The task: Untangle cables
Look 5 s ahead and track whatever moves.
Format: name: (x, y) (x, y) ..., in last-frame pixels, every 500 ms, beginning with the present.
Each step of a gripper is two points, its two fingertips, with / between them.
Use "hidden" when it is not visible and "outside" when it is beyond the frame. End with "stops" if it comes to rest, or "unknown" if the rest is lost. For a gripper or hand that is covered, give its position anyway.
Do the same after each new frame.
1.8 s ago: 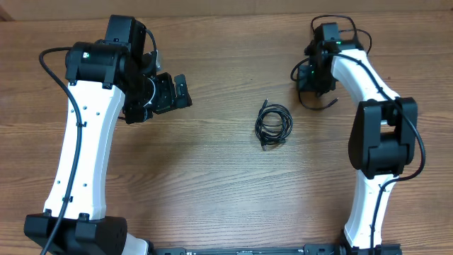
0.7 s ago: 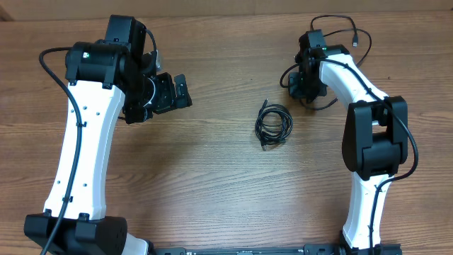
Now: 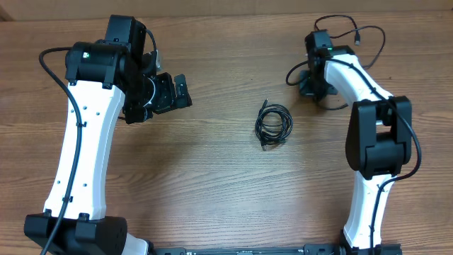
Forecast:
loose black USB cable: (345, 55) (365, 43) (363, 53) (363, 53) (363, 53) (370, 45) (381, 21) (361, 35) (348, 43) stops
robot's right gripper: (315, 93)/(315, 93) (372, 39)/(372, 39) (362, 22)/(388, 33) (349, 67)/(364, 72) (345, 85)/(346, 85) (354, 51)/(354, 51) outside/(380, 2) (365, 17)/(385, 34) (359, 24)/(382, 37) (363, 2)/(384, 18) (365, 10)/(374, 18)

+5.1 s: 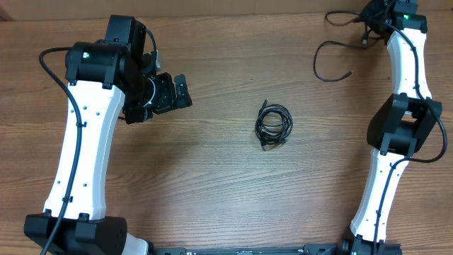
loose black USB cable: (348, 43) (377, 46) (406, 51) (370, 41) (365, 40) stops
robot's right gripper: (368, 12)/(372, 16) (420, 22)/(420, 22) (429, 2)/(429, 2) (373, 15)/(373, 15) (391, 22)/(415, 36) (402, 63)/(420, 81) (398, 67)/(411, 82) (398, 67)/(404, 75) (405, 58)/(406, 58) (400, 62)/(403, 67) (398, 62)/(405, 74)

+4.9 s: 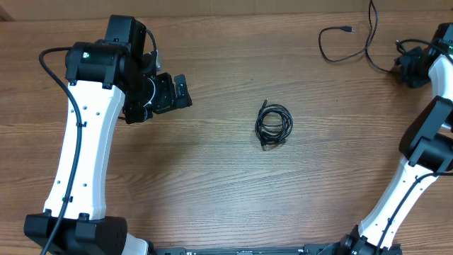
robot's right gripper: (398, 63)/(406, 76) (392, 63)/(398, 74) (397, 54)/(397, 54) (414, 43)/(424, 59) (400, 76)/(405, 82) (392, 78)/(398, 85) (395, 83)/(398, 87) (404, 102)/(404, 102) outside (379, 32)/(403, 60) (295, 66)/(328, 78)

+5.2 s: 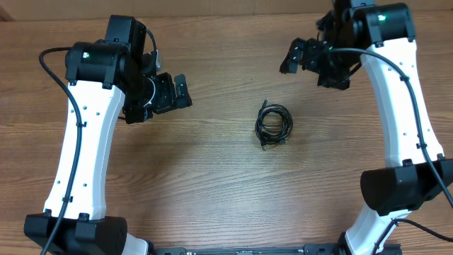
robot's left gripper: (154, 115)/(191, 103) (154, 115)/(191, 103) (154, 115)/(191, 103) (157, 119)/(193, 106) (185, 125)/(223, 120) (185, 124)/(223, 121) (185, 126)/(223, 124) (192, 125)/(230, 125) stops
robot's right gripper: (283, 73)/(317, 84) (293, 87)/(332, 96) (284, 106)/(320, 113) (283, 120)/(299, 123) (279, 127)/(293, 130) (295, 119)/(313, 126) (300, 109)/(317, 116) (273, 119)/(287, 123) (270, 124)/(284, 126) (272, 124)/(283, 126) (274, 125)/(274, 125)

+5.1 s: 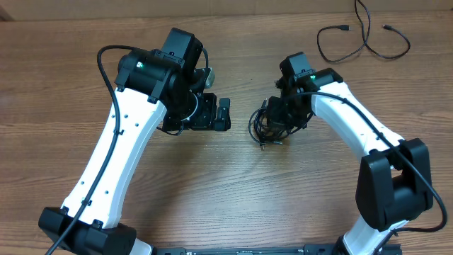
thick coiled black cable: (268, 125) (246, 104) (240, 99) (234, 104) (231, 106) (233, 105) (231, 103) (231, 102) (226, 99) (220, 97) (218, 97)
robot's left gripper: (191, 127)/(229, 126) (190, 126)/(228, 125) (189, 121)/(227, 121) (186, 108)/(225, 109) (199, 107)/(210, 107) (202, 102)/(216, 102) (205, 94)/(218, 95) (204, 85)/(227, 88) (216, 84)/(216, 84) (196, 89)/(196, 89) (154, 106)/(155, 106)
robot's right gripper: (270, 125)/(270, 125) (241, 96)/(241, 96) (251, 100)/(251, 100) (245, 103)/(245, 103) (239, 107)/(239, 107) (239, 108)/(239, 108) (239, 108)/(239, 108) (236, 109)/(236, 109) (233, 110)/(233, 110) (247, 108)/(247, 108) (273, 95)/(278, 97)

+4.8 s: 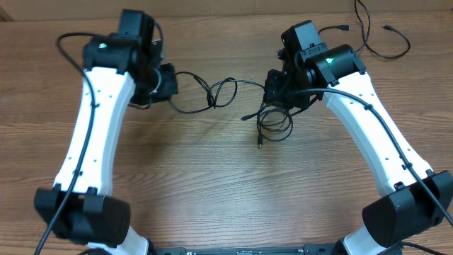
thick coiled black cable: (216, 95) (222, 101) (227, 106) (231, 110) (231, 111) (226, 111) (216, 103) (212, 92) (221, 106) (229, 120) (231, 126)
robot's left gripper: (169, 95)/(169, 95) (148, 109)/(149, 109) (195, 99)/(195, 99) (214, 100)/(214, 100) (217, 97)/(217, 97) (192, 107)/(192, 107) (154, 117)/(154, 117) (135, 112)/(135, 112) (151, 107)/(151, 107) (198, 98)/(198, 98) (207, 103)/(207, 103)
robot's right gripper: (267, 101)/(267, 101) (262, 93)/(276, 98) (233, 99)/(253, 105) (243, 105)/(253, 108) (247, 108)/(256, 110) (269, 112)/(269, 112) (281, 107)/(281, 107) (272, 96)/(288, 102) (235, 101)/(256, 103) (222, 105)/(243, 107) (233, 115)/(242, 116)

